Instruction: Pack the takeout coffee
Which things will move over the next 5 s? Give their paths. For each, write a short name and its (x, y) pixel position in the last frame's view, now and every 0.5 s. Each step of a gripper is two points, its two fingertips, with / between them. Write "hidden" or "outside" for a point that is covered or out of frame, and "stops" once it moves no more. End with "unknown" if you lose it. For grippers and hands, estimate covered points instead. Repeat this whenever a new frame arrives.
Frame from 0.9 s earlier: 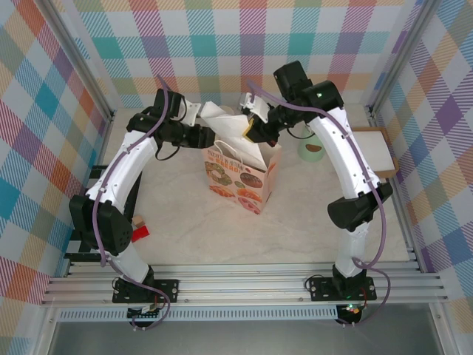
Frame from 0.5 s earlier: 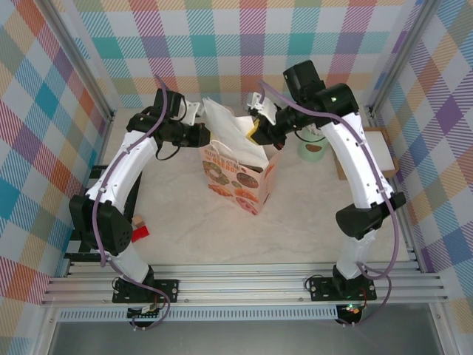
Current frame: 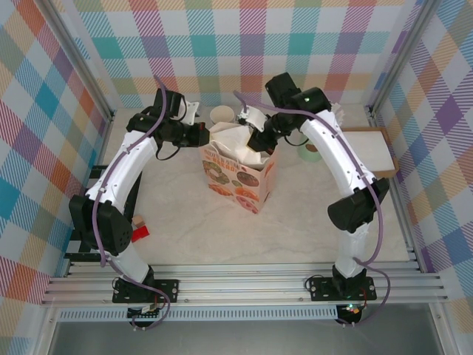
white paper napkin: (238, 146) (241, 157) hidden hidden hidden hidden hidden hidden hidden hidden hidden
robot's right gripper: (248, 147)/(248, 147) (243, 154)/(243, 153) (236, 156)/(238, 152) (229, 145)/(242, 121) (256, 145)/(268, 121) (256, 146)/(265, 118) (261, 140)/(266, 123) (256, 141)/(260, 126) (248, 144)/(251, 131) (248, 137)/(248, 136) (263, 133)/(263, 132)

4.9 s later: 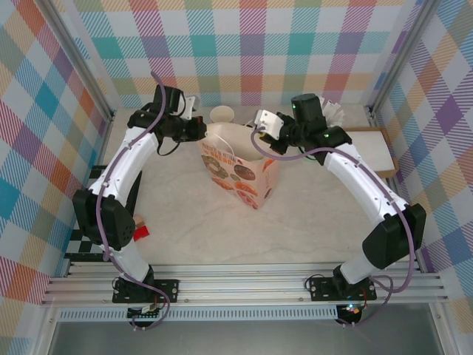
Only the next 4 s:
printed paper bag: (239, 164) (241, 159) (235, 160) (235, 165) (240, 173) (244, 182) (246, 185) stops
white paper napkin: hidden hidden (245, 162) (248, 166) (251, 174) (255, 181) stops
robot's left gripper: (205, 133)/(205, 133) (206, 132)/(206, 132) (205, 133)/(205, 133) (207, 144)/(207, 144) (215, 165)/(215, 165) (196, 173)/(212, 161) (121, 162)/(151, 147) (133, 187)/(159, 179) (150, 177)/(174, 174)
robot's right gripper: (260, 133)/(261, 132) (272, 131)/(275, 129) (268, 131)/(282, 123) (289, 99)/(317, 101) (300, 105)/(330, 109) (311, 113)/(341, 119) (341, 156)/(367, 170) (319, 179)/(342, 185) (308, 173)/(331, 172)

